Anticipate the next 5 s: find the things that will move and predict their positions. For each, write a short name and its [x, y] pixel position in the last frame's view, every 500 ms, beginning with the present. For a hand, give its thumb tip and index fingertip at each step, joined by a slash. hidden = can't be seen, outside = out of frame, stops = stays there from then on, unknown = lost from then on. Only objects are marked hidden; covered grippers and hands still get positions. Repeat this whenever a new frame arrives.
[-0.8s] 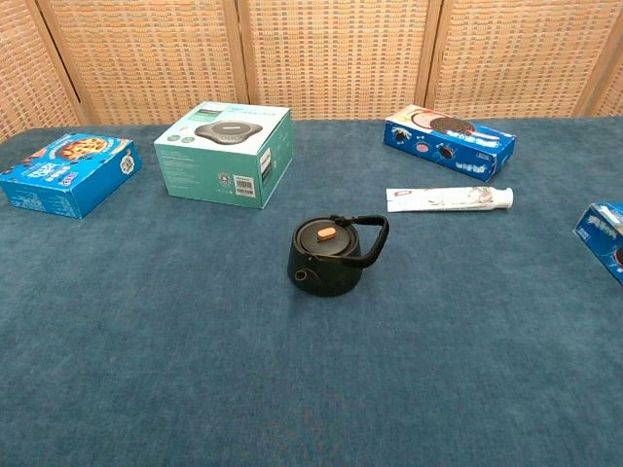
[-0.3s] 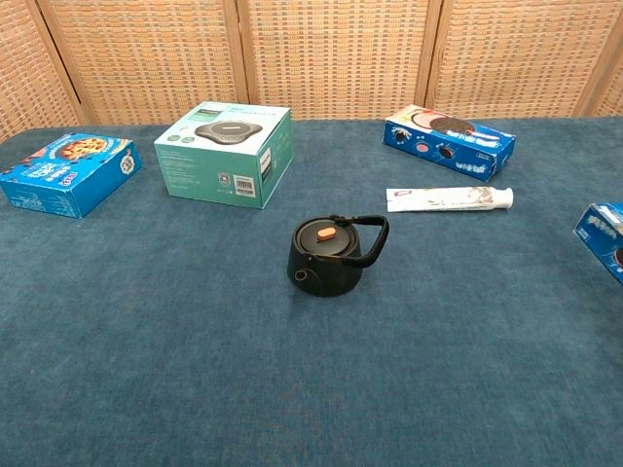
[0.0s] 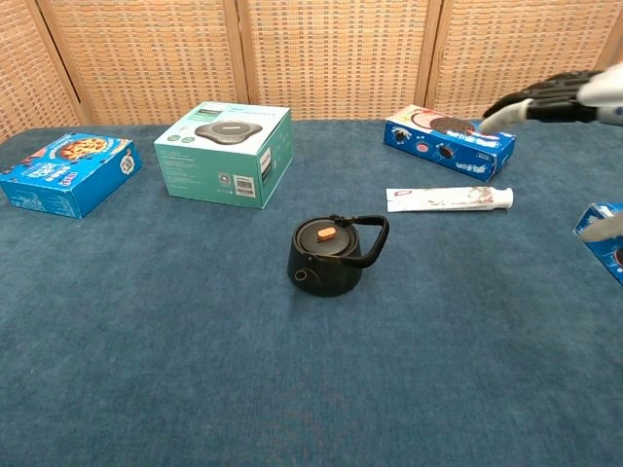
black teapot: [330, 256] [330, 256] [330, 256] [332, 257] [333, 257] [334, 258] [337, 264] [338, 268] [340, 267] [345, 266] [376, 260]
right robot hand: [583, 235]/[482, 129] [504, 261]/[419, 183] [442, 287]/[372, 234] [436, 304]/[368, 251] [424, 312]/[359, 265] [427, 318]/[371, 277] [432, 314]/[386, 276] [437, 321]/[395, 286] [434, 315]/[413, 276] [428, 307]/[426, 262] [397, 283]/[424, 231]

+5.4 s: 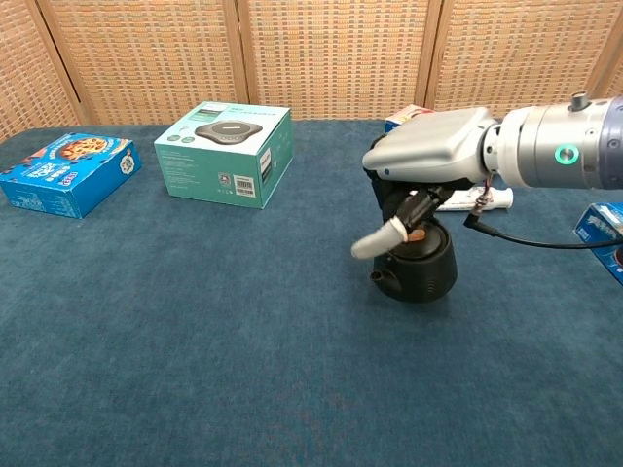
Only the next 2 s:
black teapot: [415, 254] [420, 243] [410, 223] [418, 208] [431, 209]
right robot hand: [354, 253]/[428, 205] [336, 206]/[428, 182] [364, 191]/[413, 170] [364, 179]/[413, 159] [367, 182]/[417, 161]

